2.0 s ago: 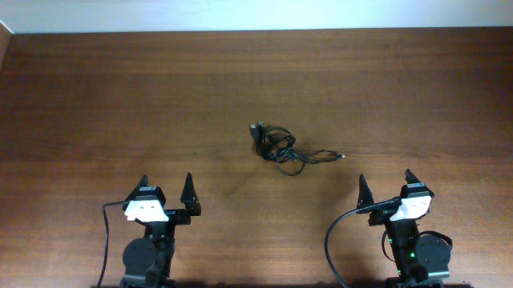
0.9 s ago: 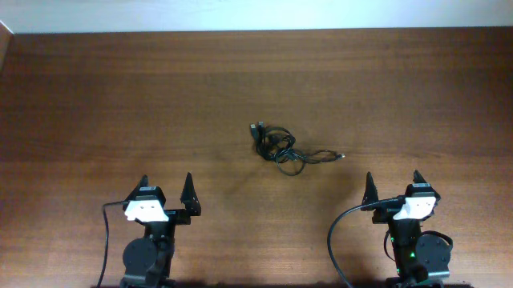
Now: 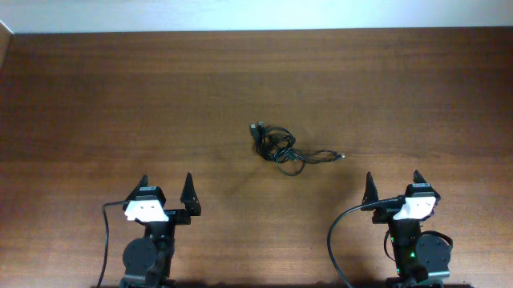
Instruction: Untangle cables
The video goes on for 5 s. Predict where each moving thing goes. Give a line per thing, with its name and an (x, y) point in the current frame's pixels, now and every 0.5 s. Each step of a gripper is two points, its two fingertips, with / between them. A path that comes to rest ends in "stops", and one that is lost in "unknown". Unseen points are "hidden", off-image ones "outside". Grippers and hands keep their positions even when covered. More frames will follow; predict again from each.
robot's left gripper: (146, 177)/(187, 174) (146, 177)/(187, 174) (146, 177)/(187, 174) (146, 177)/(187, 174) (146, 177)/(187, 174) (146, 177)/(187, 174) (146, 176)/(187, 174) (146, 177)/(187, 174) (146, 176)/(187, 173) (143, 176)/(187, 177) (205, 142)/(215, 141)

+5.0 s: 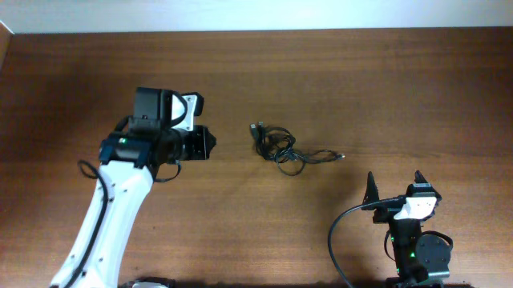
tangled black cables: (285, 149) (285, 149) (285, 149) (286, 149) (289, 149) (290, 150) (297, 156) (306, 164) (314, 167) (311, 172) (313, 176)
robot's left gripper: (205, 142)/(215, 141) (219, 178)/(219, 178) (241, 170)/(260, 173) (266, 162)/(284, 166) (278, 162)/(278, 162) (278, 162)/(278, 162) (288, 156)/(288, 156) (285, 169)/(285, 169) (293, 166)/(293, 166) (297, 169)/(297, 169) (310, 176)/(310, 176)
robot's right gripper: (371, 173)/(414, 172) (371, 173)/(414, 172) (371, 173)/(414, 172) (371, 173)/(414, 172) (371, 173)/(414, 172) (371, 173)/(414, 172) (371, 173)/(414, 172) (351, 182)/(390, 171) (351, 170)/(367, 167) (313, 165)/(330, 183) (313, 156)/(314, 159)

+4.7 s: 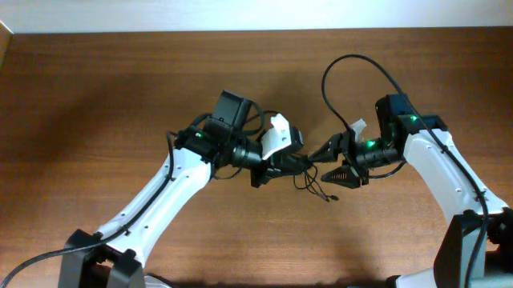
tangled black cables: (309, 174) (317, 178) (315, 183) (301, 188) (293, 190) (293, 191) (294, 188) (294, 191) (294, 193) (295, 196) (297, 198)
robot's left gripper: (301, 170)/(301, 170) (308, 174)/(308, 174) (283, 158)/(283, 158) (259, 160)/(289, 178) (262, 168)/(275, 173) (282, 190)/(289, 193) (281, 180)/(293, 186) (285, 184)/(297, 191) (289, 184)/(289, 184) (298, 189)/(298, 189) (299, 188)/(299, 188)
robot's right gripper: (309, 160)/(321, 177) (324, 161)/(324, 161) (346, 175)/(346, 175) (339, 175)/(354, 186) (336, 176)/(352, 186) (335, 176)/(352, 187) (326, 170)/(340, 181) (314, 171)/(324, 178) (314, 171)/(323, 178) (304, 179)/(311, 184) (307, 182)/(310, 185)

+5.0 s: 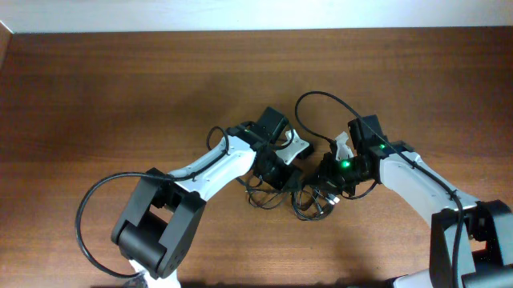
tangled black cables: (297, 198) (297, 198) (297, 198) (300, 192) (297, 177) (283, 166) (287, 164) (289, 166) (287, 159) (278, 148) (281, 159)
robot's left gripper: (299, 188)/(299, 188) (299, 189)/(299, 189) (298, 188)/(298, 188) (294, 188)/(294, 188) (269, 173)/(271, 174) (239, 159)/(262, 163) (277, 156)/(294, 163) (285, 166)/(285, 166) (287, 168)/(287, 168) (252, 146)/(253, 146) (245, 161)/(245, 161)
robot's right gripper: (307, 182)/(310, 185) (308, 185)/(314, 187) (306, 182)/(312, 184) (314, 176)/(314, 176) (352, 161)/(352, 161) (340, 163)/(356, 180) (340, 162)/(353, 179) (311, 147)/(322, 160) (314, 151)/(314, 151) (309, 153)/(309, 153) (386, 141)/(387, 141)

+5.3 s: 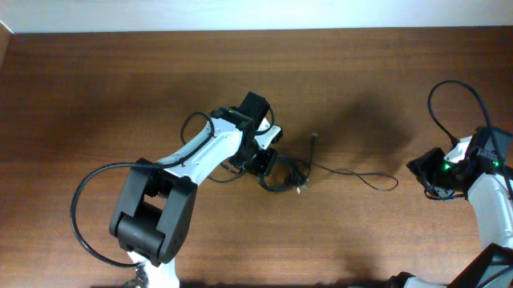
tangled black cables: (293, 172) (297, 178) (297, 179) (296, 181) (292, 181) (293, 178) (296, 172) (300, 165) (301, 166) (301, 173) (302, 177)
robot's left gripper: (264, 172)/(266, 173) (274, 169)/(283, 173) (277, 167)/(286, 171) (267, 158)/(282, 167) (275, 168)/(281, 174) (269, 148)/(288, 160) (258, 155)/(280, 166) (289, 144)/(289, 144) (294, 140)/(294, 140) (301, 140)/(301, 140) (278, 157)/(296, 163)
robot's right gripper: (408, 165)/(416, 175) (333, 180)/(354, 188) (291, 216)/(311, 208) (297, 213)/(297, 213) (301, 179)/(301, 179) (353, 179)/(371, 186) (367, 176)/(400, 192) (369, 152)/(394, 163) (374, 164)/(374, 164) (353, 164)/(374, 175) (356, 171)/(362, 174)

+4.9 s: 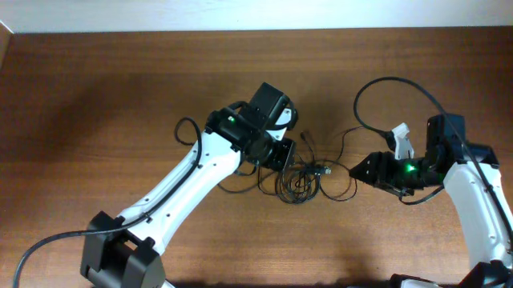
tangled black cables: (302, 177) (303, 179) (299, 154) (308, 152) (314, 150) (326, 159) (329, 173) stops
robot's left gripper: (274, 157)/(292, 162) (274, 179)/(292, 185) (265, 145)/(265, 145) (306, 138)/(306, 138) (318, 134)/(318, 134) (299, 137)/(299, 137) (239, 121)/(268, 127) (320, 162)/(332, 176) (326, 174)/(333, 180) (322, 173)/(322, 173) (286, 127)/(286, 127)
robot's right gripper: (352, 173)/(367, 180) (356, 173)/(356, 173) (355, 194)/(355, 194) (341, 160)/(353, 168) (325, 152)/(328, 153) (343, 160)/(343, 160) (357, 179)/(357, 179) (350, 177)/(350, 177) (350, 177)/(350, 177) (350, 185)/(351, 185) (352, 187)/(353, 187)

